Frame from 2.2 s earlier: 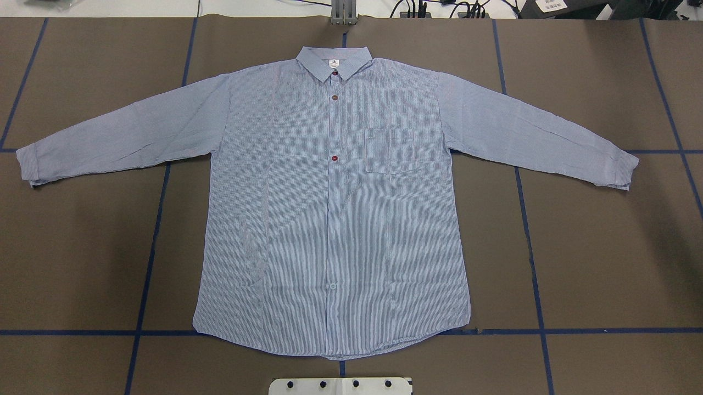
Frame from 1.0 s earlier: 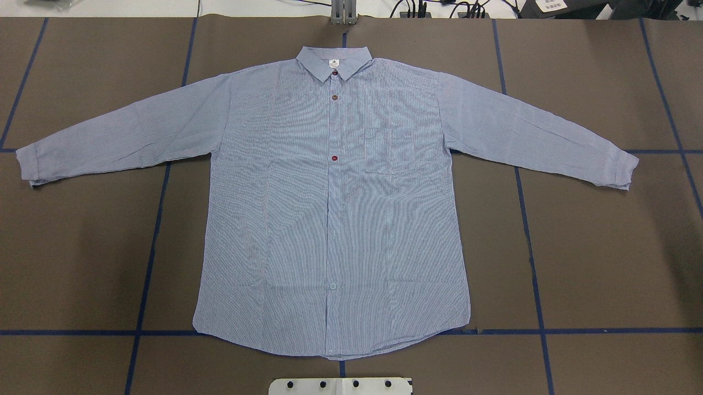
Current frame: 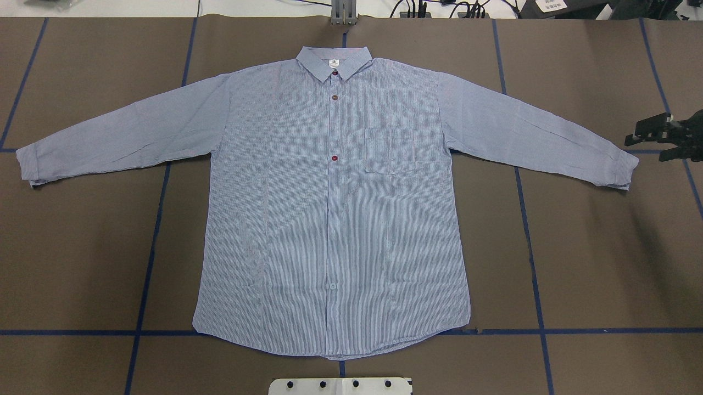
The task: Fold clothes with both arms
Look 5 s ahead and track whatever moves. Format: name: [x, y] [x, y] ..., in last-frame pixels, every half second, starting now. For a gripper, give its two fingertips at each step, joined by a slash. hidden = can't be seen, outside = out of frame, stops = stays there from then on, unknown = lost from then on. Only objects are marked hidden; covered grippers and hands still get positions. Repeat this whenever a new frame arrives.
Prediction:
light blue striped shirt: [331, 191] [331, 191] [331, 191] [331, 191] [331, 191] [331, 191] [330, 191] [328, 191] [321, 193] [312, 195] [307, 197]
robot's right gripper: [626, 142]/[659, 156] [595, 150]/[625, 168] [608, 163]/[634, 182] [612, 168]/[635, 185] [612, 170]/[635, 186] [615, 174]/[631, 185] [617, 181]/[617, 181] [586, 156]/[587, 156] [486, 105]/[487, 105] [367, 93]/[367, 94] [299, 95]/[299, 95]

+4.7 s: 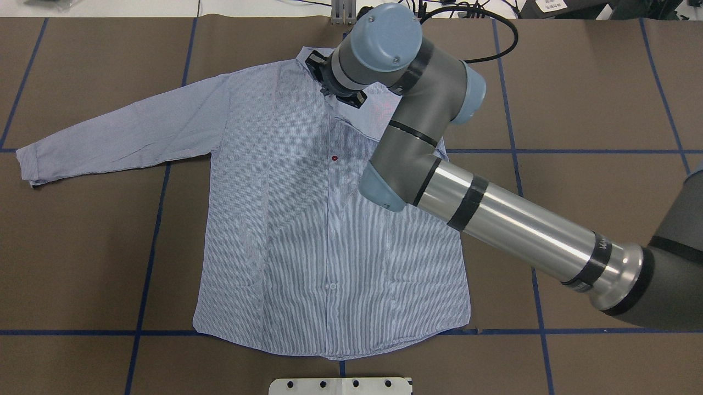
robot's left gripper: outside outside outside outside outside outside outside outside/[32, 158] [0, 168]/[36, 162] outside/[34, 166] outside/[33, 168]
robot's right gripper: [326, 91]/[326, 91] [288, 100]/[289, 100] [275, 101]/[275, 102] [264, 104]/[269, 108] [238, 93]/[268, 115] [264, 79]/[299, 107] [338, 76]/[370, 104] [358, 79]/[391, 106] [360, 80]/[393, 106] [365, 79]/[399, 107] [367, 80]/[400, 107]

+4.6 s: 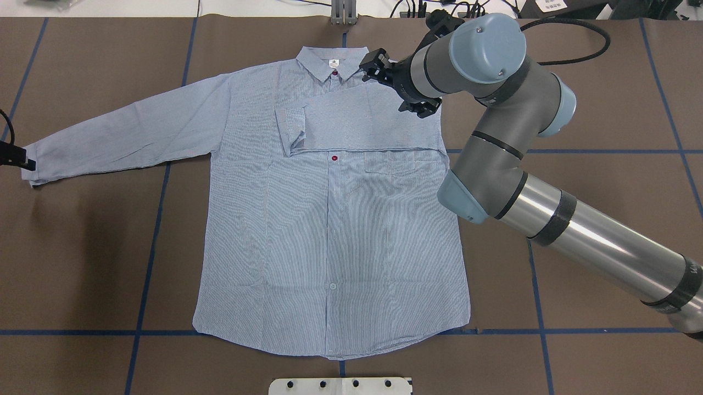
light blue striped shirt: [306, 198] [306, 198] [306, 198] [306, 198] [306, 198] [306, 198] [306, 198] [311, 198] [321, 201] [331, 206] [334, 207]
robot's left gripper: outside/[33, 167] outside/[33, 168] [6, 174]/[39, 167] [11, 179]/[41, 173] [12, 181]/[41, 175] [21, 181]/[38, 178] [32, 178]/[32, 178] [57, 147]/[57, 147] [171, 108]/[172, 108] [310, 119]/[310, 119] [370, 125]/[370, 125]
robot's right gripper: [366, 79]/[400, 106] [367, 80]/[401, 107] [367, 82]/[401, 108] [366, 84]/[399, 110] [365, 85]/[399, 111] [365, 85]/[398, 112] [365, 85]/[398, 111] [367, 82]/[400, 109] [428, 70]/[462, 96] [491, 67]/[524, 91] [507, 72]/[540, 96]

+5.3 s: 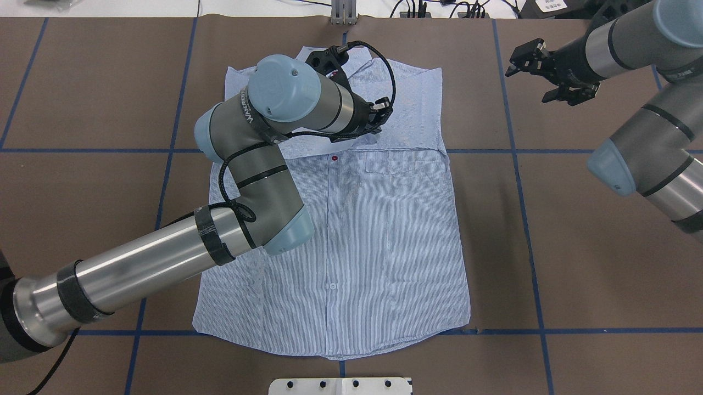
robot's left gripper: [378, 128]/[378, 128] [380, 133]/[411, 118] [332, 151]/[371, 133] [282, 149]/[320, 135] [271, 145]/[307, 133] [270, 146]/[307, 134] [270, 147]/[306, 134] [270, 147]/[306, 134] [270, 147]/[306, 134] [250, 179]/[286, 165] [193, 280]/[230, 263]
robot's right gripper: [508, 74]/[542, 98] [509, 78]/[542, 102] [468, 132]/[502, 156] [439, 242]/[472, 272] [448, 301]/[479, 331] [454, 312]/[481, 339] [458, 318]/[471, 332] [461, 319]/[470, 328] [463, 320]/[468, 325] [466, 320]/[466, 321] [467, 318]/[467, 318]

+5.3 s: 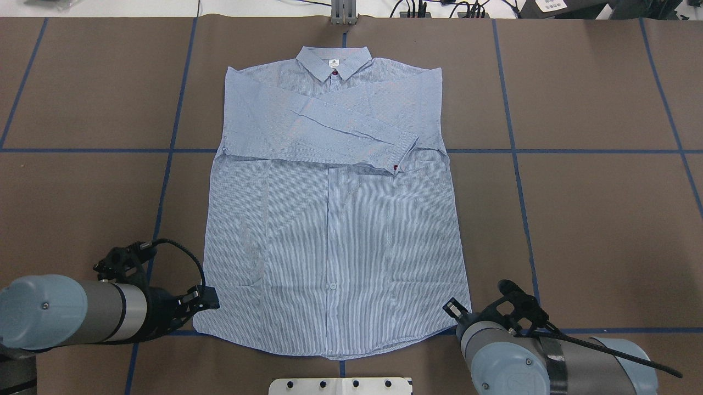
light blue striped shirt: [334, 207] [334, 207] [334, 207] [334, 207] [334, 207] [334, 207] [334, 207] [334, 207] [333, 207] [332, 192] [331, 157]
robot's left gripper: [183, 318]/[218, 302] [186, 332]/[214, 318] [188, 332]/[213, 320] [193, 330]/[214, 320] [195, 330]/[213, 321] [195, 329]/[211, 322] [196, 328]/[207, 323] [204, 323]/[204, 323] [206, 321]/[206, 321] [202, 275]/[202, 275] [213, 177]/[213, 177]
robot's right gripper: [466, 318]/[467, 318] [466, 317]/[466, 317] [465, 312]/[465, 313] [464, 312]/[465, 312] [464, 311]/[464, 312] [463, 312]/[463, 312] [462, 311]/[463, 312] [462, 311]/[462, 311] [468, 302]/[469, 302] [471, 257]/[471, 257] [460, 163]/[460, 163]

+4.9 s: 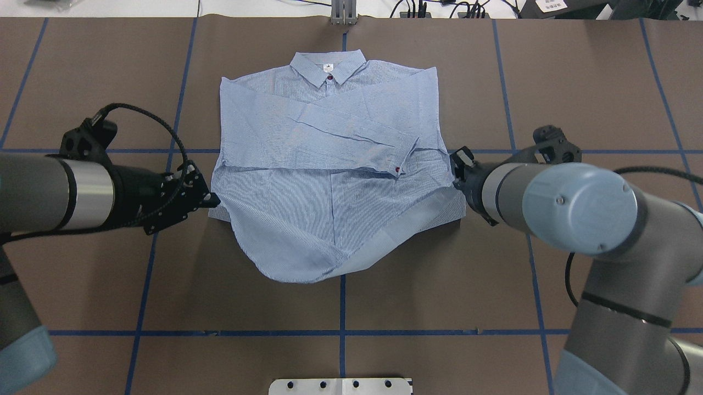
light blue striped shirt: [331, 162] [333, 141] [332, 133] [332, 130] [331, 126] [331, 126] [331, 126] [331, 126] [331, 126] [331, 126] [335, 130]
robot's left gripper: [215, 198]/[215, 198] [195, 126]/[196, 126] [209, 89]/[209, 89] [218, 76]/[218, 76] [212, 66]/[215, 63] [192, 72]/[220, 53] [188, 74]/[218, 53] [183, 76]/[212, 54] stops
robot's right gripper: [458, 182]/[459, 182] [469, 118]/[469, 118] [452, 88]/[453, 88] [438, 77]/[438, 78] [436, 77]/[436, 78] [439, 60]/[447, 73] [436, 58]/[444, 74] [438, 116]/[452, 138] [445, 158]/[461, 184] [445, 164]/[455, 181] [451, 171]/[451, 172]

